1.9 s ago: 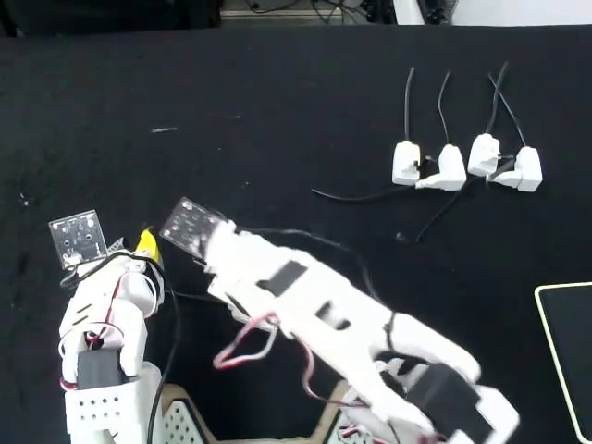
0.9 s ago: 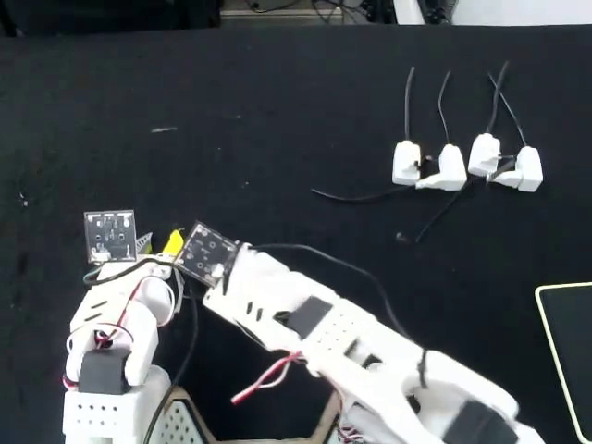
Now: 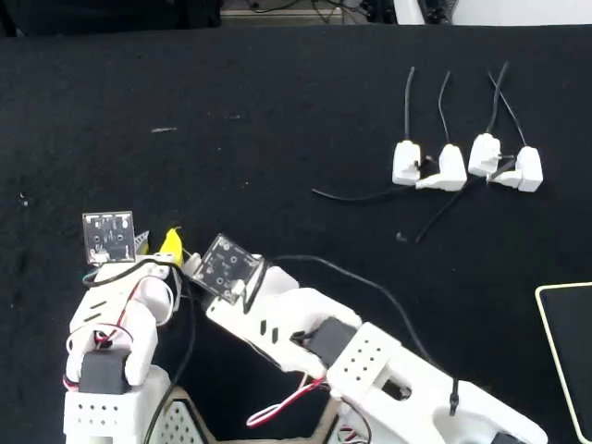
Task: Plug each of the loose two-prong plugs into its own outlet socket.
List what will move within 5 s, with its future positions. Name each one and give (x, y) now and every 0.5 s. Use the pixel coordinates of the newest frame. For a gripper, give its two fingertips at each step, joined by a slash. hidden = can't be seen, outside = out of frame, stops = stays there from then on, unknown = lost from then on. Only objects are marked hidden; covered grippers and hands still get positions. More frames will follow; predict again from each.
white two-prong plug: (195, 266) (195, 268) (196, 268) (193, 266) (189, 263) (193, 260) (193, 258) (189, 255) (231, 258) (274, 277) hidden
left gripper: (149, 231)/(173, 228) (149, 232)/(173, 230) (149, 233)/(173, 230) (150, 235)/(174, 232) (152, 239)/(175, 236) (163, 239)/(186, 238) (162, 236)/(186, 236) (143, 235)/(167, 233) (135, 234)/(159, 231) (135, 235)/(159, 231) (162, 236)/(186, 236)
right gripper: (192, 275)/(201, 263) (191, 276)/(201, 264) (191, 276)/(202, 264) (190, 275)/(201, 262) (189, 273)/(199, 259) (194, 269)/(204, 255) (195, 267)/(205, 253) (196, 268)/(205, 255) (237, 268)/(246, 257) (278, 284)/(288, 275) (288, 287)/(298, 278)

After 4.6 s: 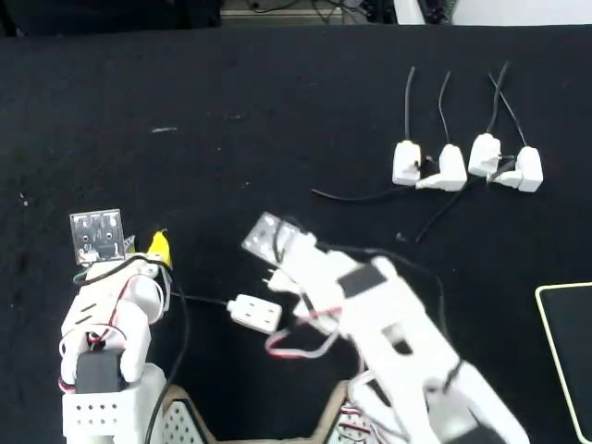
white two-prong plug: (282, 281) hidden hidden hidden hidden hidden hidden hidden hidden hidden (213, 265)
left gripper: (135, 235)/(159, 231) (168, 236)/(192, 237) (169, 239)/(193, 239) (168, 233)/(192, 235) (165, 223)/(190, 225) (170, 220)/(195, 220) (183, 221)/(208, 224) (175, 223)/(201, 226) (175, 224)/(200, 227) (172, 223)/(197, 226) (175, 228)/(199, 231)
right gripper: (286, 288)/(296, 278) (289, 287)/(299, 277) (293, 290)/(303, 281) (270, 281)/(280, 271) (228, 265)/(238, 253) (218, 262)/(228, 251) (207, 265)/(216, 254) (204, 265)/(212, 253) (203, 266)/(212, 254) (204, 268)/(214, 256) (208, 272)/(218, 260)

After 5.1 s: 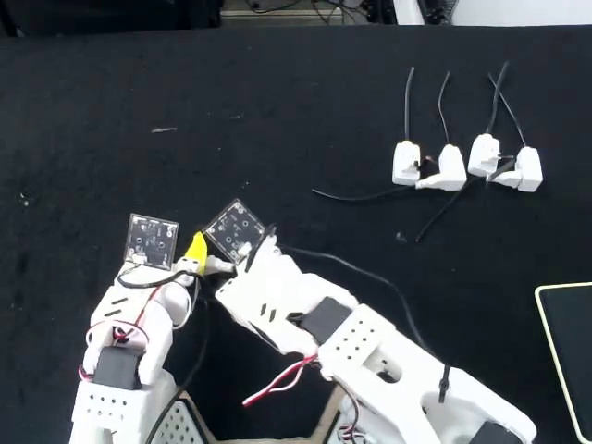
white two-prong plug: (213, 265) (218, 263) (223, 260) (226, 259) hidden hidden hidden hidden hidden hidden hidden
left gripper: (176, 229)/(200, 232) (165, 230)/(189, 231) (155, 230)/(179, 229) (120, 233)/(143, 227) (70, 241)/(91, 225) (59, 245)/(79, 228) (59, 245)/(79, 228) (59, 245)/(79, 228) (60, 245)/(79, 227) (61, 244)/(81, 227) (83, 238)/(105, 224)
right gripper: (209, 273)/(219, 261) (215, 270)/(225, 258) (221, 267)/(230, 256) (226, 273)/(233, 261) (231, 284)/(239, 273) (240, 280)/(247, 269) (243, 273)/(250, 262) (245, 268)/(253, 257) (245, 264)/(254, 253) (246, 261)/(255, 250) (231, 261)/(239, 251)

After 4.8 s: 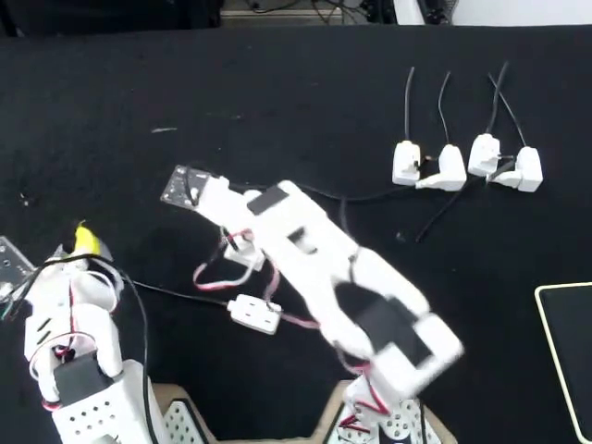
left gripper: (62, 243)/(81, 227) (115, 230)/(139, 220) (146, 227)/(171, 224) (152, 228)/(177, 227) (153, 228)/(178, 228) (152, 227)/(177, 226) (152, 228)/(177, 227) (153, 229)/(177, 228) stops
right gripper: (246, 259)/(255, 249) (208, 264)/(215, 253) (192, 268)/(199, 257) (187, 272)/(195, 261) (186, 272)/(194, 261) (186, 270)/(194, 259) (186, 273)/(195, 262) (187, 275)/(195, 264) stops

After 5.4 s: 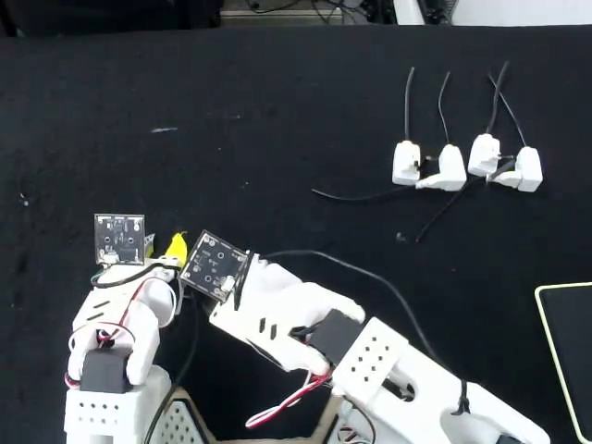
white outlet socket with black cord: hidden hidden hidden hidden hidden hidden hidden hidden (254, 314) (254, 314) (255, 329)
left gripper: (155, 234)/(179, 233) (153, 231)/(177, 230) (153, 234)/(176, 233) (156, 226)/(180, 226) (161, 228)/(184, 229) (161, 228)/(184, 229) (161, 229)/(184, 230) (162, 230)/(185, 231) (136, 231)/(160, 228) (132, 253)/(146, 250) (132, 258)/(144, 256)
right gripper: (190, 277)/(197, 265) (191, 279)/(198, 267) (191, 278)/(198, 266) (189, 277)/(196, 265) (186, 282)/(193, 270) (188, 284)/(195, 272) (188, 284)/(195, 272) (188, 284)/(195, 272) (205, 272)/(214, 261) (239, 271)/(250, 262) (249, 313)/(256, 302)

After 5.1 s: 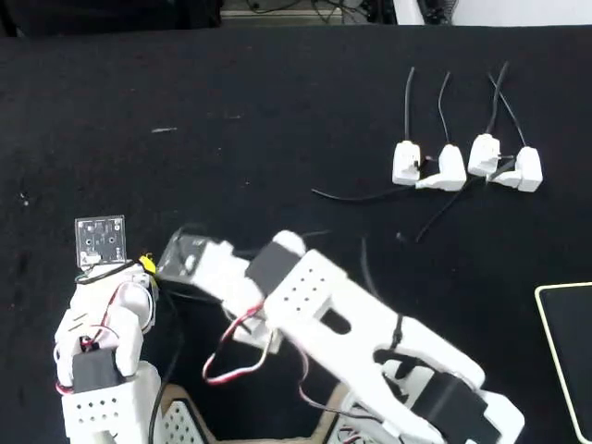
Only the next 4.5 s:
white outlet socket with black cord: (255, 331) (250, 323) (262, 285) (265, 268) (264, 266) (266, 266) (266, 266) (266, 266) (264, 264) (262, 261)
left gripper: (132, 258)/(144, 256) (103, 264)/(115, 260) (108, 263)/(120, 259) (147, 264)/(159, 262) (188, 312)/(200, 318) (184, 310)/(196, 316) stops
right gripper: (249, 320)/(256, 309) (254, 314)/(262, 303) (284, 289)/(294, 279) (292, 274)/(302, 265) (289, 260)/(299, 252) (287, 258)/(298, 251) (287, 257)/(298, 250) (285, 255)/(296, 248) (279, 255)/(290, 247) (276, 254)/(287, 247)

